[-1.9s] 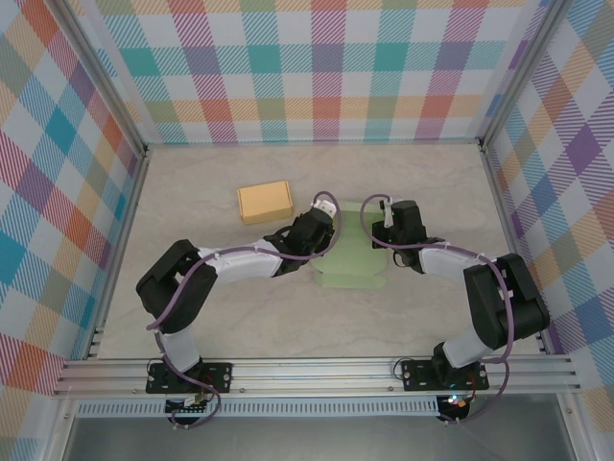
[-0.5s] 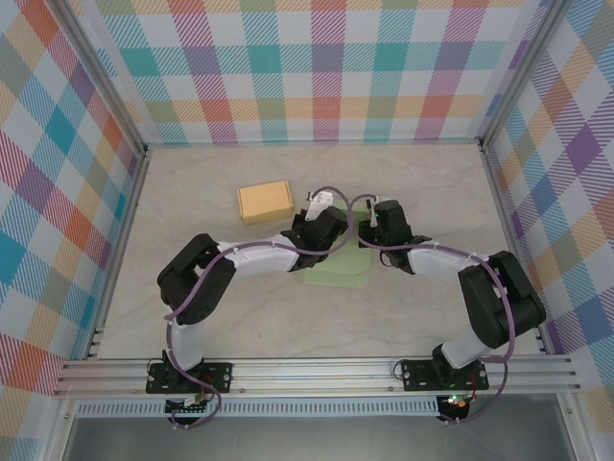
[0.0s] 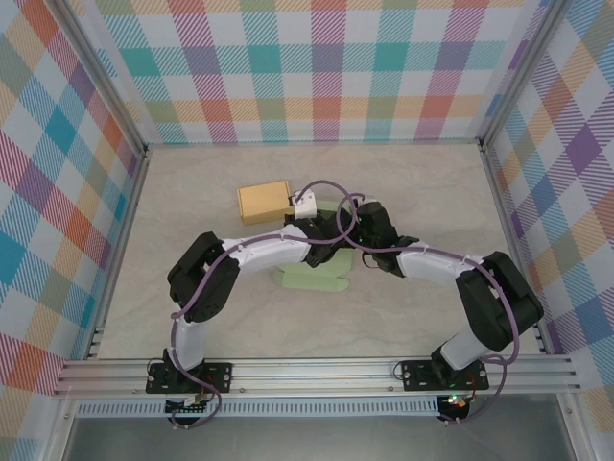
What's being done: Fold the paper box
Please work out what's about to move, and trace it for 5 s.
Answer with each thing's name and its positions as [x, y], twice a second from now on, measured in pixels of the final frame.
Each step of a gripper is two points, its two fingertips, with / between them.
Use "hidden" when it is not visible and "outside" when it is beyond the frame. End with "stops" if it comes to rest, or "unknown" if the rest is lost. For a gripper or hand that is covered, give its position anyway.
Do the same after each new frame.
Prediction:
green paper box: [319, 248] [327, 254] [334, 264] [342, 282] [351, 288] [354, 281] [357, 275] [357, 273] [357, 273] [358, 270] [359, 266]
robot's left gripper: [288, 212]/[289, 212] [275, 216]/[300, 212] [273, 220]/[308, 216] [250, 233]/[282, 222] [238, 240]/[267, 225] [227, 240]/[255, 224] [223, 239]/[251, 222] [219, 239]/[248, 223] [212, 243]/[241, 226] stops
robot's right gripper: [346, 226]/[347, 226] [353, 230]/[354, 230] [365, 240]/[366, 240] [362, 266]/[363, 266] [370, 274]/[371, 273] [381, 269]/[382, 268] [380, 267]/[382, 266] [381, 267]/[382, 266] [381, 264]/[382, 263] [378, 259]/[379, 258] [376, 256]/[377, 255]

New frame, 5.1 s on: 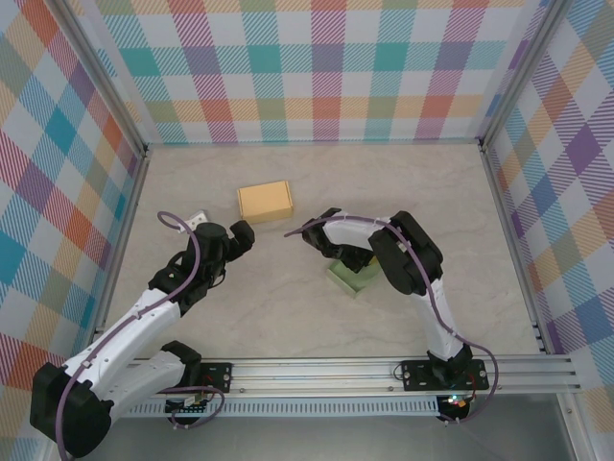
green paper box: [359, 265] [342, 258] [337, 263] [337, 263] [337, 263] [337, 262] [330, 261] [323, 261] [319, 260] stops
robot's left gripper: [213, 245]/[242, 228] [213, 245]/[242, 228] [214, 245]/[243, 228] [214, 245]/[243, 229] [216, 244]/[247, 230] [220, 243]/[251, 231] [216, 240]/[248, 228] [223, 234]/[256, 227] [246, 212]/[273, 214] stops
robot's right gripper: [376, 255]/[377, 254] [361, 250]/[372, 241] [354, 255]/[371, 241] [337, 241]/[367, 224] [346, 221]/[387, 221] [346, 252]/[378, 269] [352, 255]/[365, 261] [344, 238]/[349, 236] [340, 230]/[364, 219] [337, 253]/[358, 250] [341, 244]/[342, 244]

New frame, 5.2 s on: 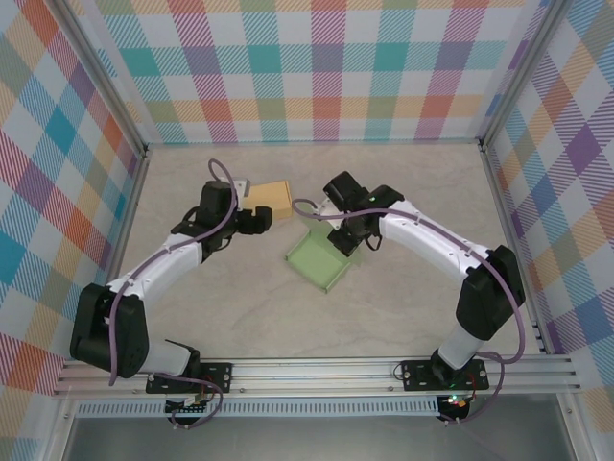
green paper box: [323, 253] [319, 253] [319, 252] [319, 251] [319, 250] [321, 245] [323, 239] [324, 234] [325, 228] [326, 223] [327, 220]
robot's left gripper: [237, 210]/[266, 213] [250, 215]/[270, 225] [261, 214]/[277, 229] [281, 214]/[289, 225] [287, 220]/[293, 229] [293, 223]/[297, 228] [300, 225]/[300, 225] [298, 217]/[298, 217] [289, 219]/[289, 219] [293, 220]/[293, 220] [296, 219]/[296, 219]
robot's right gripper: [341, 240]/[341, 240] [334, 242]/[337, 232] [331, 235]/[348, 213] [352, 257]/[380, 244] [350, 244]/[372, 239] [351, 243]/[363, 240] [356, 241]/[364, 239] [356, 228]/[366, 226] [354, 225]/[363, 223] [361, 204]/[376, 201] [352, 203]/[372, 194]

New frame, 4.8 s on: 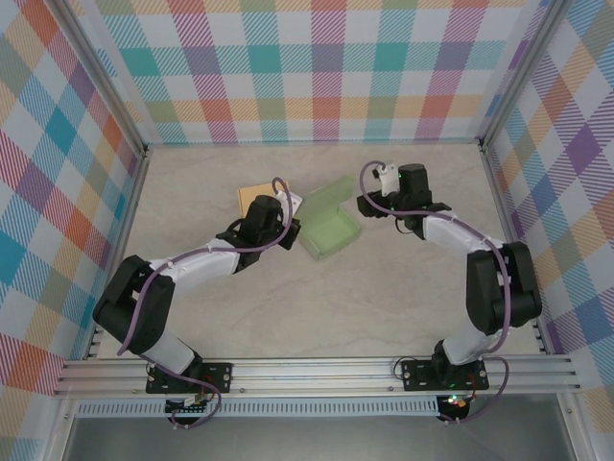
green paper box: [326, 220] [329, 219] [331, 218] [330, 216] [326, 217] [321, 220] [319, 225] [317, 230] [316, 235] stops
robot's left gripper: [295, 219]/[295, 220] [297, 220]/[297, 220] [299, 218]/[299, 218] [299, 216]/[299, 216] [297, 210]/[297, 210] [295, 213]/[295, 213] [296, 219]/[296, 219] [289, 228]/[289, 228] [289, 231]/[289, 231] [288, 233]/[288, 233] [288, 237]/[288, 237]
robot's right gripper: [360, 199]/[377, 193] [349, 191]/[366, 181] [344, 188]/[356, 179] [347, 189]/[351, 186] [346, 194]/[346, 194] [341, 203]/[341, 203] [341, 211]/[341, 211] [336, 220]/[336, 220] [335, 225]/[336, 225] [334, 228]/[335, 228] [331, 231]/[333, 231]

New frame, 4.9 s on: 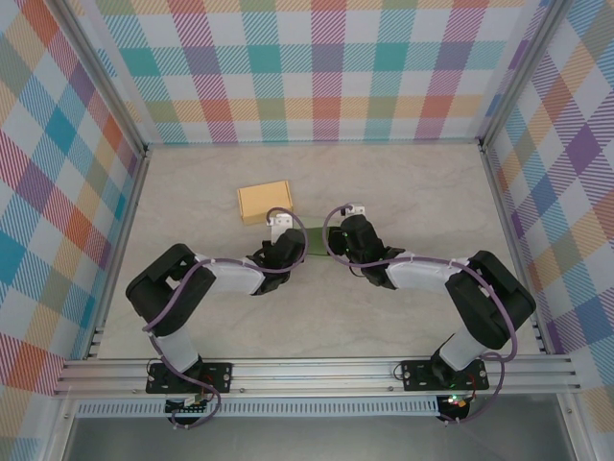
robot's left gripper: [288, 237]/[288, 237] [289, 238]/[289, 238] [289, 239]/[290, 239] [273, 244]/[292, 244] [254, 243]/[289, 239] [271, 213]/[303, 211] [274, 224]/[304, 224] [273, 239]/[301, 240] [274, 245]/[300, 244] [273, 239]/[297, 237] [278, 243]/[292, 240]
robot's right gripper: [332, 231]/[333, 231] [330, 231]/[331, 231] [334, 233]/[335, 233] [339, 241]/[341, 241] [339, 242]/[342, 242] [329, 248]/[353, 245] [336, 240]/[369, 236] [340, 221]/[372, 223] [334, 240]/[359, 243] [335, 239]/[363, 244] [334, 237]/[359, 248]

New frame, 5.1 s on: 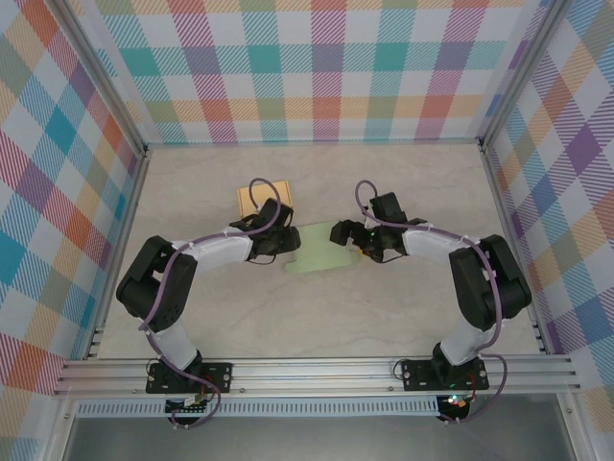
green paper box: [319, 247] [316, 244] [313, 241] [314, 236] [320, 236] [322, 243] [324, 248] [325, 252] [326, 261] [325, 271] [327, 272]
robot's left gripper: [279, 242]/[293, 239] [286, 238]/[289, 237] [282, 236]/[284, 235] [270, 241]/[283, 236] [260, 233]/[289, 249] [285, 245]/[302, 279] [294, 240]/[306, 272] [299, 250]/[304, 267] [297, 260]/[301, 277] [300, 268]/[303, 284] [301, 266]/[304, 285]
robot's right gripper: [333, 239]/[358, 250] [325, 237]/[344, 250] [323, 236]/[334, 244] [328, 236]/[334, 242] [338, 233]/[344, 242] [341, 243]/[346, 253] [341, 247]/[346, 258] [341, 247]/[347, 259] [353, 239]/[369, 264] [373, 237]/[393, 246] [357, 260]/[375, 256]

